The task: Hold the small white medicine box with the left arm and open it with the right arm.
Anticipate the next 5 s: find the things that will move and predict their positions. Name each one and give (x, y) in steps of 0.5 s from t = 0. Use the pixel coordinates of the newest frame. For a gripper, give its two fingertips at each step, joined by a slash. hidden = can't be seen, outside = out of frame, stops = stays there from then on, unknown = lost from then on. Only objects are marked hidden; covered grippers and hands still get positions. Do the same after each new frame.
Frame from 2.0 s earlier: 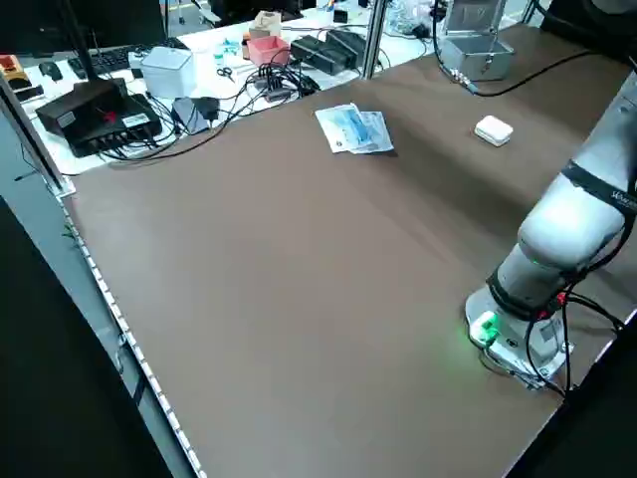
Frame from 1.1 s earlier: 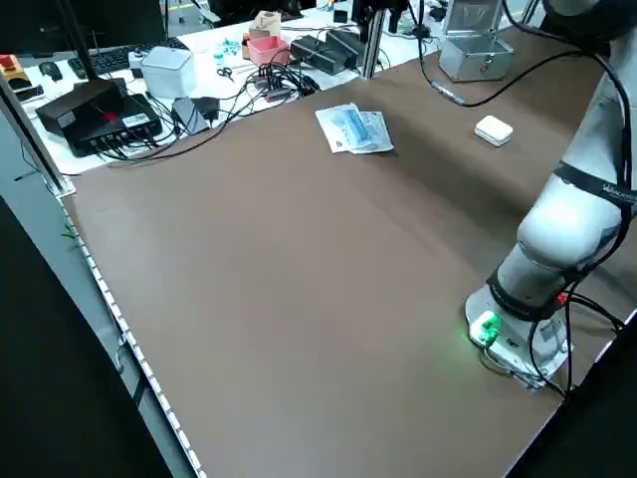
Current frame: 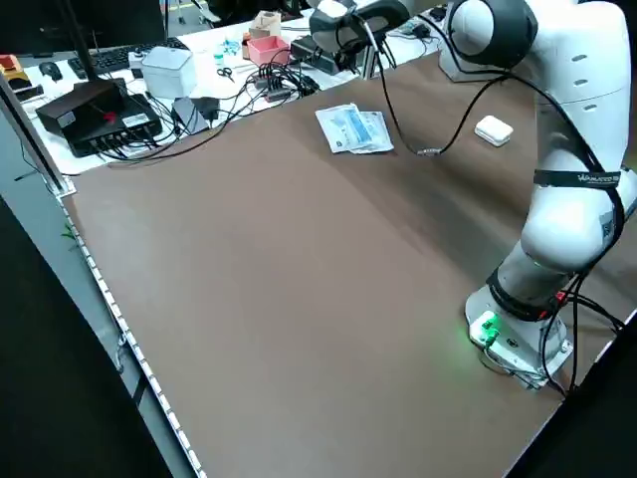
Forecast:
left gripper: (355, 74)/(393, 66) (365, 88)/(400, 80) (374, 103)/(407, 94) (387, 115)/(417, 106) (409, 124)/(436, 111) (431, 133)/(455, 117) (451, 138)/(470, 120) (467, 138)/(477, 117) (481, 138)/(482, 116) (484, 139)/(483, 117) (488, 139)/(485, 118)
right gripper: outside outside outside (547, 80)/(561, 84) (540, 88)/(553, 93) (534, 97)/(546, 102) (528, 104)/(540, 109) (524, 108)/(535, 113) (521, 112)/(531, 117) stops

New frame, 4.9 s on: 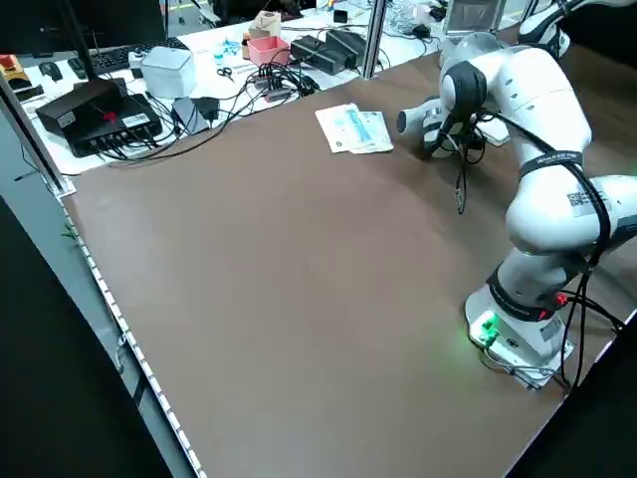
right gripper: (520, 114)/(529, 118) (519, 114)/(527, 119) (518, 115)/(526, 120) (515, 117)/(522, 122) (510, 120)/(516, 124) (505, 123)/(511, 127) (502, 125)/(507, 128) (501, 125)/(506, 128) (500, 123)/(505, 126) stops

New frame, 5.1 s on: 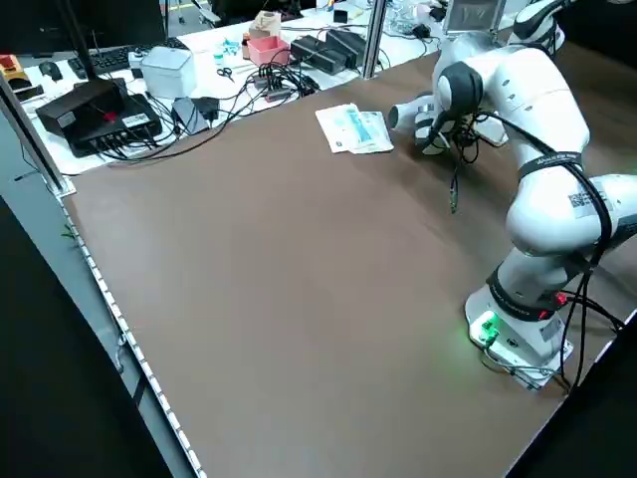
left gripper: (475, 140)/(475, 116) (444, 133)/(453, 108) (413, 125)/(431, 100) (387, 118)/(412, 91) (372, 109)/(397, 81) (363, 98)/(387, 71) (359, 85)/(382, 64) (349, 79)/(376, 63) (339, 72)/(370, 62) (335, 68)/(366, 60) (335, 66)/(363, 57)
right gripper: (495, 119)/(500, 122) (491, 126)/(496, 128) (487, 133)/(492, 134) (484, 138)/(489, 139) (482, 140)/(487, 141) (479, 136)/(484, 137) (477, 122)/(482, 123) (480, 96)/(485, 97) (483, 70)/(488, 71) outside outside

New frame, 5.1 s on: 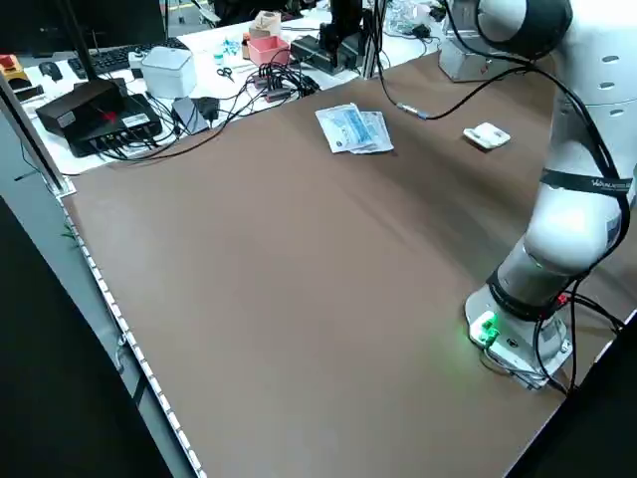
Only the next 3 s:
left gripper: (334, 66)/(362, 56) (349, 43)/(378, 34) (363, 20)/(393, 12) (359, 21)/(389, 13) (351, 20)/(382, 11) (344, 19)/(376, 9) (344, 19)/(376, 9)

